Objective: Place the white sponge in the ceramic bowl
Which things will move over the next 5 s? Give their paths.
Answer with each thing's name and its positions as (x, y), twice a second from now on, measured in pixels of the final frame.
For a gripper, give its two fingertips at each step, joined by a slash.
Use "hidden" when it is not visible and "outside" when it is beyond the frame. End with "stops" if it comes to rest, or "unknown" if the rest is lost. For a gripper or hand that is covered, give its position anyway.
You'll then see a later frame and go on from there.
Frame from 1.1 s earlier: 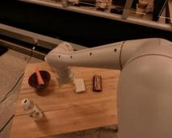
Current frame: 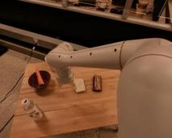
white sponge: (80, 85) (80, 85) (80, 85) (80, 85) (80, 85) (80, 85) (80, 85) (80, 85) (77, 83) (74, 79) (62, 77)
robot's right gripper: (60, 92)/(77, 90) (60, 92)/(77, 90) (60, 92)/(77, 90) (60, 91)/(77, 90) (69, 87)/(84, 85) (73, 84)/(87, 83) (72, 87)/(86, 85) (75, 88)/(84, 86) (78, 85)/(79, 85) (74, 80)/(75, 80) (61, 78)/(62, 78)

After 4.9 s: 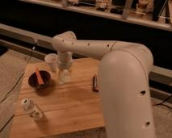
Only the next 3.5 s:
white sponge: (64, 77) (55, 76) (46, 76) (44, 76) (42, 76) (42, 76) stops
robot's right gripper: (64, 78)/(65, 78) (51, 78)/(52, 78) (46, 77)/(47, 76) (41, 77)/(42, 76) (40, 79)/(46, 75) (34, 79)/(50, 71) stops

